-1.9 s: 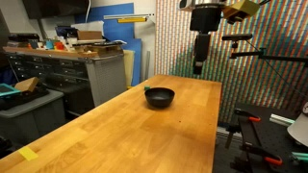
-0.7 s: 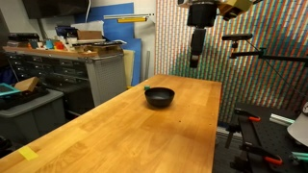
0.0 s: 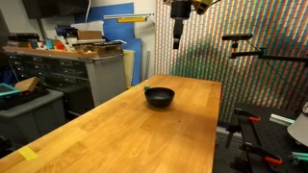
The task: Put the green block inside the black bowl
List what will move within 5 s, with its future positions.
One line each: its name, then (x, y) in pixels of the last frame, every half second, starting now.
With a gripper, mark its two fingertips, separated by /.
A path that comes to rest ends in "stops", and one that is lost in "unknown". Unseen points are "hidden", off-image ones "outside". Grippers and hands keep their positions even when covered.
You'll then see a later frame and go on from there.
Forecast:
green block: (147, 88) (147, 88) (147, 88) (147, 88) (147, 88) (147, 88) (147, 88) (147, 88) (147, 88) (147, 87) (146, 82)
gripper: (176, 48)/(176, 49) (164, 53)/(168, 53) (157, 59)/(161, 61) (152, 67)/(155, 70) (150, 74)/(152, 78) (150, 79)/(152, 83) (149, 83)/(151, 88) (148, 85)/(149, 89) (147, 86)/(147, 88) (147, 84)/(147, 86) (145, 81)/(146, 83)

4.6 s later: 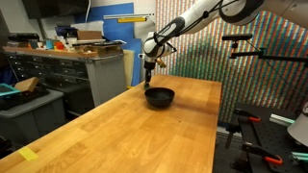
green block: (147, 86) (145, 81) (144, 75) (147, 74) (152, 74) (158, 76) (161, 81) (162, 86) (162, 90) (162, 95) (159, 96)
gripper: (147, 84)/(147, 86) (145, 79)/(145, 82) (142, 73)/(143, 76) (145, 67)/(145, 70) (150, 67)/(150, 70) (158, 73)/(158, 76) (161, 78)/(160, 82) (163, 83)/(161, 86) (163, 88)/(161, 91) (163, 93)/(161, 96) (160, 93)/(157, 96)

